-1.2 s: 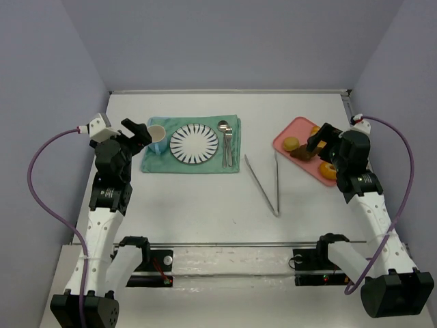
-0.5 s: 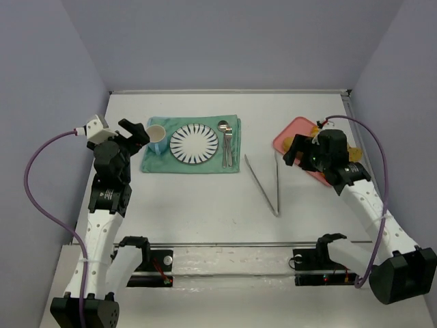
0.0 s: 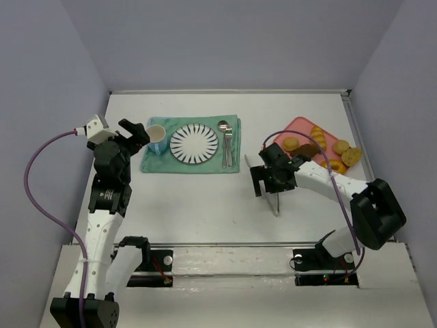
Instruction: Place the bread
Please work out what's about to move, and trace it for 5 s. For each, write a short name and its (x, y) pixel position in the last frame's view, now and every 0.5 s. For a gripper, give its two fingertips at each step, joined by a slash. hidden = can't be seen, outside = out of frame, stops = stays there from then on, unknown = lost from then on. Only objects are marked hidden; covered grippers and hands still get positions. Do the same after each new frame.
metal tongs: (268, 186) (268, 186) (269, 174) (277, 159) (287, 148) (290, 147) (293, 146) (291, 142) (255, 134) (206, 145) (209, 138)
small round yellow bun: (291, 143) (291, 143) (291, 143) hidden hidden hidden hidden (286, 138) (242, 129) (193, 144) (192, 143)
robot's right gripper: (257, 194)/(279, 190) (260, 194)/(281, 191) (268, 186)/(270, 186) (279, 162)/(284, 163) (285, 153)/(298, 155) (288, 150)/(303, 151) (293, 154)/(301, 155) (295, 144)/(302, 145) (250, 137)/(256, 136) (209, 153)/(218, 148) (210, 144)/(221, 139)

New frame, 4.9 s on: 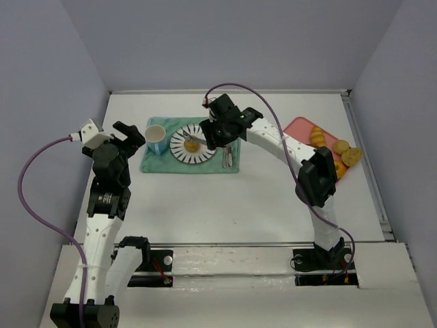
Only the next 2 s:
metal tongs: (205, 143) (242, 151) (264, 174) (265, 183) (264, 185)
robot's left gripper: (113, 140)/(134, 126) (114, 140)/(135, 126) (117, 140)/(138, 126) (121, 141)/(141, 127) (122, 134)/(141, 119)
robot's right gripper: (208, 148)/(219, 142) (248, 145)/(262, 143) (261, 183)/(276, 183) (256, 185)/(278, 186) (264, 146)/(289, 150)

